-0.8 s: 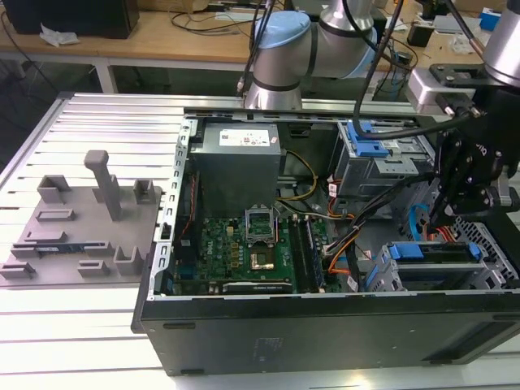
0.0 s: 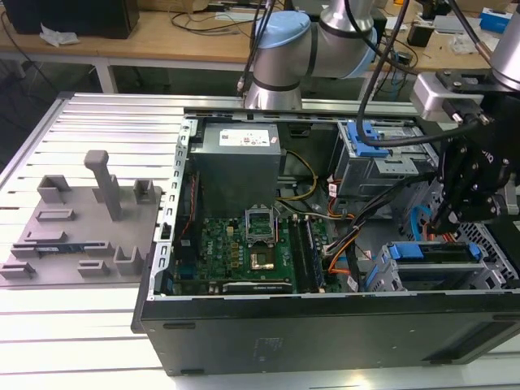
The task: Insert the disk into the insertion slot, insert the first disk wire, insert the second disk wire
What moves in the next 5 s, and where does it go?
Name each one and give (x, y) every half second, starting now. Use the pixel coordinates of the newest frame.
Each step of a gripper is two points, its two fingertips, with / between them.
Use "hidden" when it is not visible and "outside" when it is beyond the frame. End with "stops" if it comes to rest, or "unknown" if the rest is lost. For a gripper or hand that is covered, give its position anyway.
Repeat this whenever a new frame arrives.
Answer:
gripper: (444, 223)/(446, 227) (446, 229)/(448, 233) (446, 232)/(448, 236) (447, 233)/(448, 238) (446, 233)/(448, 238) (447, 234)/(449, 239) (447, 235)/(449, 240) stops

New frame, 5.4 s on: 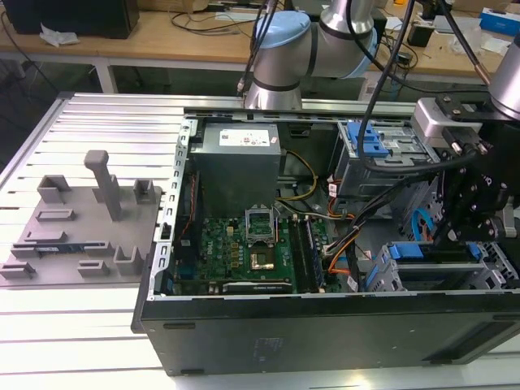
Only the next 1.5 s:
gripper: (445, 241)/(447, 245) (444, 243)/(446, 247) (444, 236)/(450, 249) (453, 224)/(460, 238)

